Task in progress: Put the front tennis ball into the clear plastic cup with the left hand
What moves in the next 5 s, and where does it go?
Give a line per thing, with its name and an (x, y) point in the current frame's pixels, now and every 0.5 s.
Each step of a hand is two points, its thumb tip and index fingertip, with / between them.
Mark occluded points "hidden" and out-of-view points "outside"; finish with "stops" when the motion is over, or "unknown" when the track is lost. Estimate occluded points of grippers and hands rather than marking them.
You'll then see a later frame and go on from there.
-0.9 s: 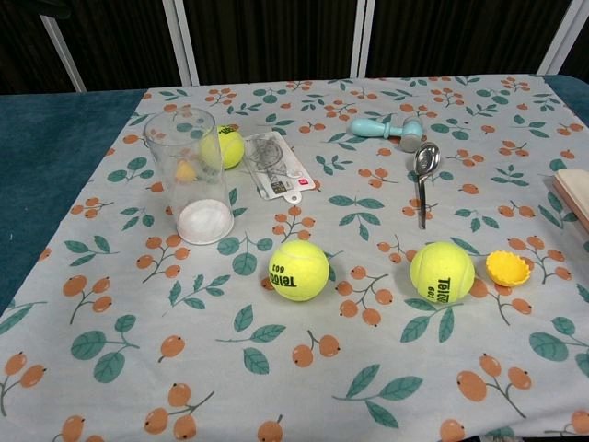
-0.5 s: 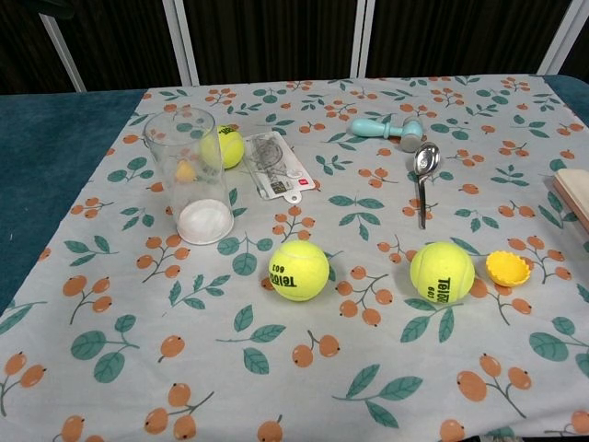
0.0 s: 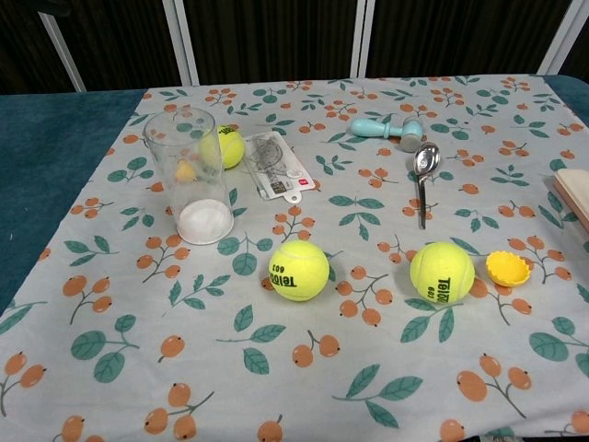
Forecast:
yellow tennis ball: (298, 271) (298, 271) (298, 271) (298, 271) (298, 271) (298, 271) (298, 271) (298, 271) (300, 264) (318, 220) (334, 124)
five-fingered robot hand: (68, 11)/(131, 0) outside (205, 50)/(286, 6) (246, 137)/(339, 43) (249, 214)/(357, 107) (258, 265)/(358, 166) (269, 291)/(357, 201) (282, 298)/(355, 225) (295, 292)/(348, 246) (318, 244)/(354, 211) (338, 147)/(372, 109)

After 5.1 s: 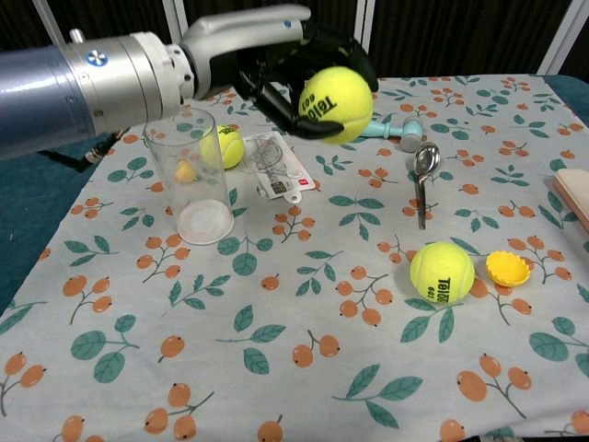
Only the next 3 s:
yellow tennis ball: (336, 105) (271, 7) (148, 42) (158, 78) (196, 195) (204, 205) (204, 207)
five-fingered robot hand: (341, 127)/(375, 88) (275, 28)/(309, 0) (152, 66)/(191, 27) (159, 101)/(201, 70) (154, 140)/(219, 72) (138, 85)/(202, 2) outside

